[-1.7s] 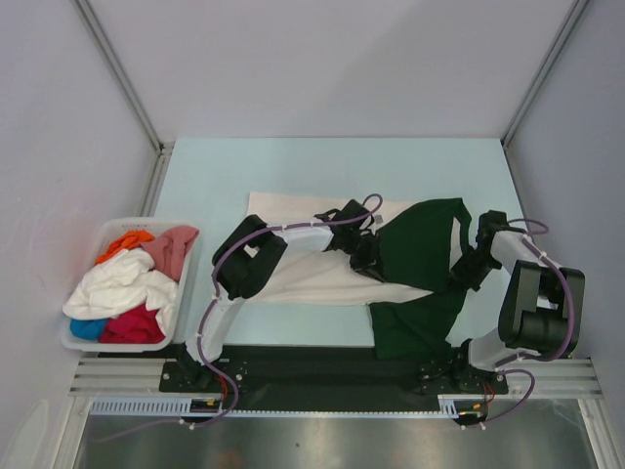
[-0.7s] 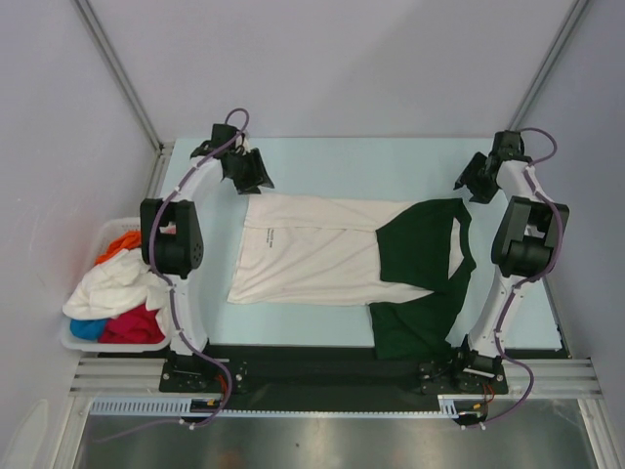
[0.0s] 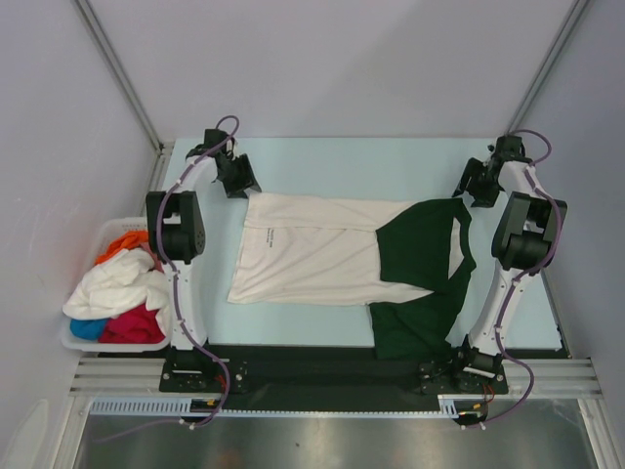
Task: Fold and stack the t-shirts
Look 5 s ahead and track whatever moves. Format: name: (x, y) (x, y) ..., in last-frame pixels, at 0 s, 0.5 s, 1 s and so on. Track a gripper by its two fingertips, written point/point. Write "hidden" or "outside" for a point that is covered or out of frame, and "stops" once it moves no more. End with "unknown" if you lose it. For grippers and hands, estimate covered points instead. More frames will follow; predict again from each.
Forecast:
cream and dark green t-shirt: (363, 262) (363, 262) (363, 262) (363, 262) (363, 261) (359, 252) (361, 238) stops
robot's left gripper: (248, 196)/(260, 191) (253, 197)/(259, 194) (255, 197)/(263, 193) (256, 197)/(259, 195) (256, 194)/(256, 194) (249, 184)/(249, 184) (247, 176)/(248, 175) (221, 177)/(236, 166) (242, 237)/(256, 228) (240, 253)/(249, 249) (235, 261)/(247, 255)
robot's right gripper: (455, 196)/(473, 205) (451, 198)/(470, 206) (450, 199)/(465, 207) (452, 202)/(461, 207) (459, 205)/(459, 205) (454, 190)/(454, 190) (450, 171)/(450, 171) (464, 171)/(486, 183) (433, 217)/(460, 230) (415, 251)/(440, 264) (411, 253)/(435, 267)

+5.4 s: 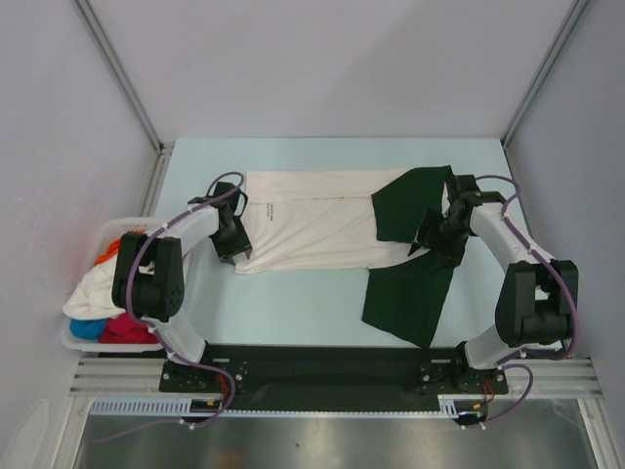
robot's left gripper: (234, 263)/(246, 257) (235, 268)/(244, 264) (240, 266)/(240, 266) (236, 271)/(239, 270) (231, 272)/(239, 268) (221, 283)/(238, 274) (226, 283)/(240, 272) (233, 275)/(238, 271) (237, 270)/(237, 270) stops
robot's right gripper: (410, 254)/(434, 267) (412, 255)/(435, 268) (412, 255)/(435, 269) (412, 259)/(435, 272) (417, 283)/(436, 296) (418, 287)/(438, 303) (418, 287)/(437, 304) (424, 291)/(443, 307) (428, 303)/(444, 318) (433, 311)/(438, 316) (451, 309)/(451, 309)

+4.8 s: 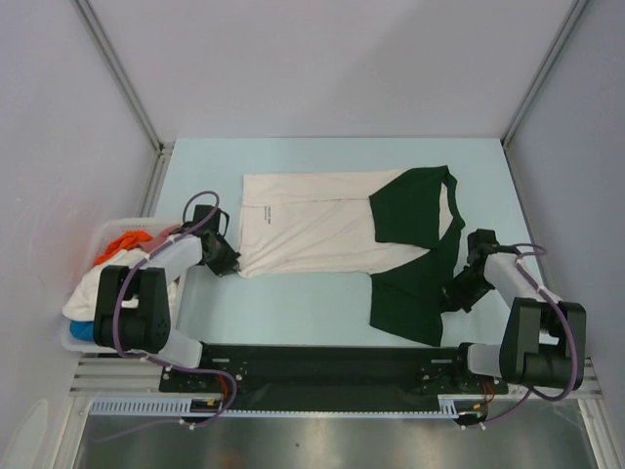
cream and dark green t-shirt: (361, 240) (364, 242) (361, 234) (358, 219) (357, 211) (355, 208) stops
robot's left gripper: (238, 270)/(238, 270) (238, 273)/(238, 273) (242, 280)/(242, 280) (244, 245)/(244, 245) (243, 214)/(243, 214) (241, 209)/(241, 209) (244, 208)/(244, 208) (244, 208)/(244, 208) (245, 205)/(245, 205) (222, 202)/(238, 191) (240, 245)/(262, 229)
robot's right gripper: (442, 310)/(442, 310) (454, 312)/(454, 312) (459, 260)/(459, 260) (457, 213)/(457, 213) (449, 192)/(449, 192) (442, 179)/(442, 179) (437, 180)/(437, 180) (433, 173)/(433, 173) (429, 173)/(429, 173) (442, 162)/(456, 175) (452, 205)/(472, 226)

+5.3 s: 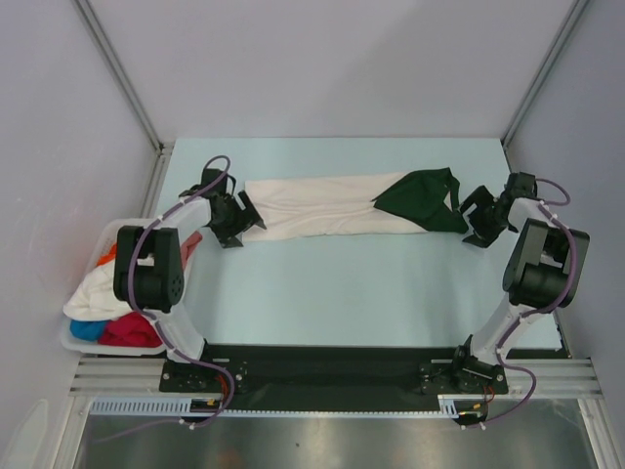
robot's left gripper: (243, 244)/(264, 228) (247, 241)/(251, 237) (242, 252)/(248, 247) (230, 226)/(251, 215) (248, 216)/(254, 213) (246, 218)/(246, 218) (242, 210)/(251, 206) (268, 238)/(273, 236) (268, 238)/(272, 237) (266, 237)/(272, 235) (292, 224)/(297, 223)
robot's right gripper: (448, 217)/(464, 239) (449, 216)/(456, 227) (464, 225)/(469, 231) (426, 177)/(450, 189) (394, 189)/(416, 199) (403, 198)/(408, 202) (377, 218)/(377, 218) (375, 215)/(375, 215) (373, 208)/(373, 208) (380, 214)/(385, 217) (385, 219)/(386, 220)

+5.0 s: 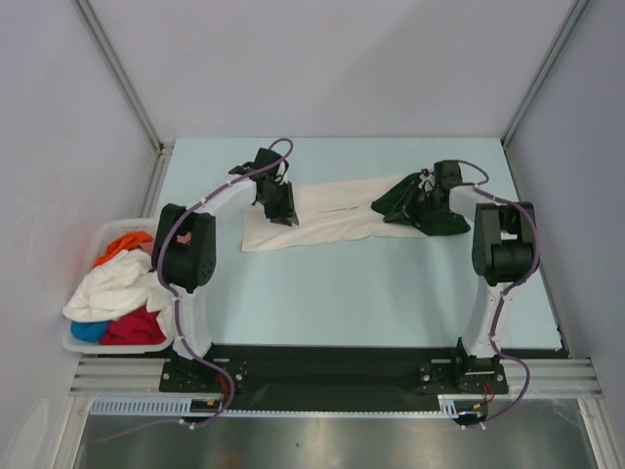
cream and dark green t-shirt: (356, 211) (356, 211) (356, 211) (356, 211) (356, 211) (356, 211) (356, 211) (356, 211) (358, 209) (372, 202) (376, 200)
robot's left gripper: (292, 224)/(297, 223) (278, 240)/(284, 239) (278, 225)/(286, 223) (260, 228)/(267, 225) (256, 227)/(263, 224) (246, 219)/(254, 216) (245, 231)/(254, 228) (244, 236)/(256, 231) (246, 237)/(258, 231) (261, 194)/(281, 190) (273, 211)/(292, 210)
robot's right gripper: (385, 219)/(386, 220) (408, 236)/(408, 236) (372, 227)/(373, 229) (385, 220)/(388, 224) (374, 209)/(378, 217) (401, 200)/(407, 211) (426, 224)/(431, 236) (447, 229)/(455, 250) (458, 225)/(458, 225) (476, 171)/(480, 177) (480, 178)/(491, 194)

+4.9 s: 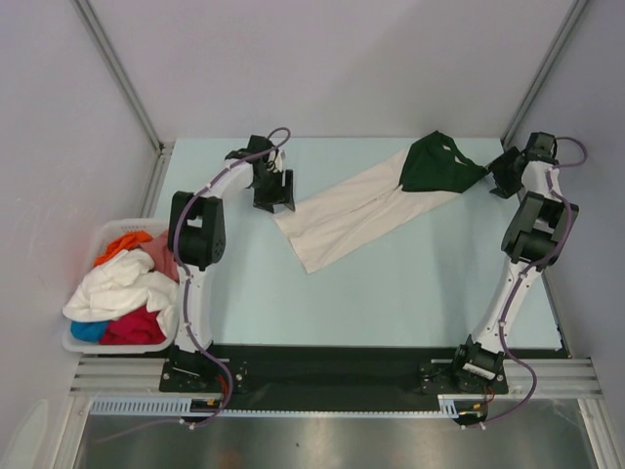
cream and dark green t-shirt: (376, 200) (376, 200) (373, 204) (360, 222) (357, 231) stops
robot's left gripper: (275, 212)/(294, 210) (276, 218)/(288, 217) (280, 228)/(280, 228) (273, 267)/(273, 267) (283, 289)/(283, 289) (300, 309)/(300, 309) (315, 317)/(315, 317) (310, 311)/(316, 311) (288, 307)/(304, 307) (303, 311)/(315, 311) (305, 312)/(315, 312)
robot's right gripper: (482, 175)/(492, 191) (474, 179)/(484, 195) (464, 174)/(472, 189) (443, 169)/(447, 176) (426, 165)/(426, 165) (401, 155)/(401, 155) (395, 149)/(395, 149) (396, 153)/(403, 162) (420, 208)/(438, 222) (384, 317)/(397, 325) (376, 319)/(388, 326)

